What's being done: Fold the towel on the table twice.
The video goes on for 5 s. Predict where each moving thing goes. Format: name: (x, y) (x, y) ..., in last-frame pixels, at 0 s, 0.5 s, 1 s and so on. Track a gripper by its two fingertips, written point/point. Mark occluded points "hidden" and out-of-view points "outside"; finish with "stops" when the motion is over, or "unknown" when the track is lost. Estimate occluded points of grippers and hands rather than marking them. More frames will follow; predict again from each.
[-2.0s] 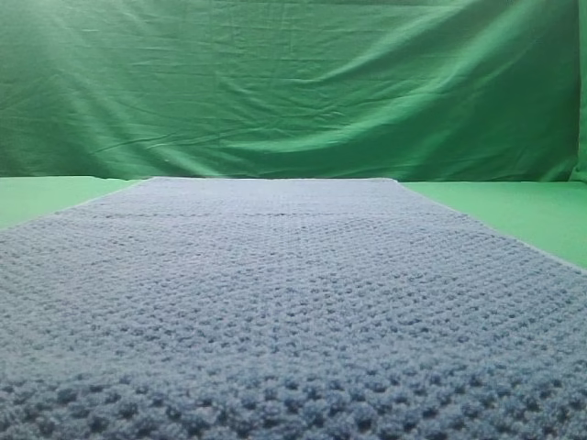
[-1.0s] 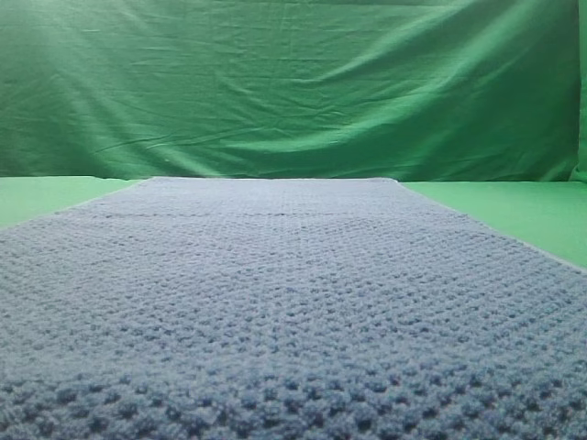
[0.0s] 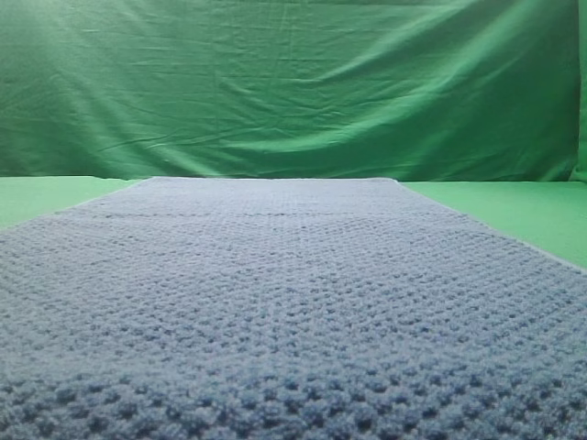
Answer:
left gripper: outside outside outside outside outside outside (26, 166)/(42, 163) (20, 182)/(61, 179) (12, 202)/(84, 197) (18, 216)/(92, 213) (50, 216)/(71, 217)
right gripper: outside outside outside outside outside (535, 80)/(548, 83) (452, 170)/(465, 171) (428, 194)/(465, 196) (414, 207)/(481, 209) (410, 216)/(482, 217) (427, 213)/(452, 210)

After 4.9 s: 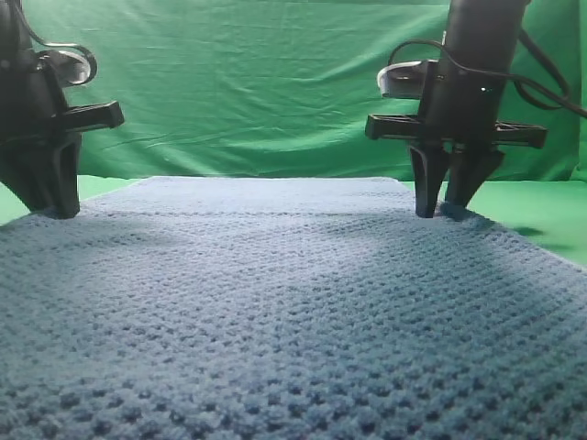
blue textured towel: (293, 312) (293, 310) (306, 197) (309, 106) (304, 97) (303, 102) (298, 103) (296, 107) (295, 112) (294, 118) (293, 138)
left gripper: (46, 215)/(69, 217) (62, 216)/(77, 216) (117, 100)/(129, 100) outside outside outside outside outside outside outside outside
right gripper: (425, 216)/(452, 213) (436, 201)/(451, 200) (423, 62)/(435, 62) outside outside outside outside outside outside outside outside

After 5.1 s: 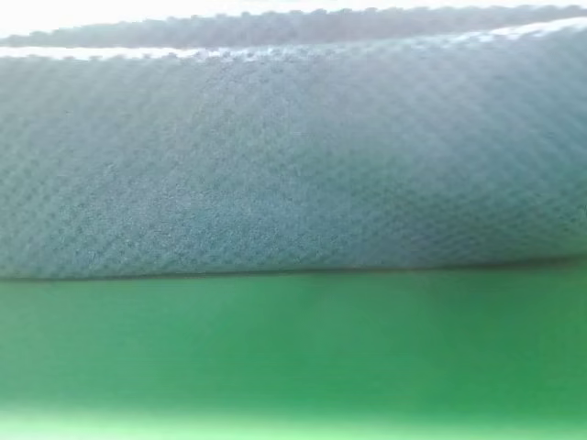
blue textured towel: (293, 145) (301, 168) (310, 185) (314, 199) (325, 200) (317, 211) stops
left gripper: outside (68, 103)/(82, 99) (101, 142)/(113, 139) (100, 170)/(112, 168) (92, 177)/(120, 168) (76, 122)/(140, 97) outside outside outside outside outside
right gripper: outside (515, 70)/(532, 72) (471, 115)/(484, 116) (454, 143)/(467, 145) (473, 131)/(486, 133) (468, 88)/(547, 86) outside outside outside outside outside

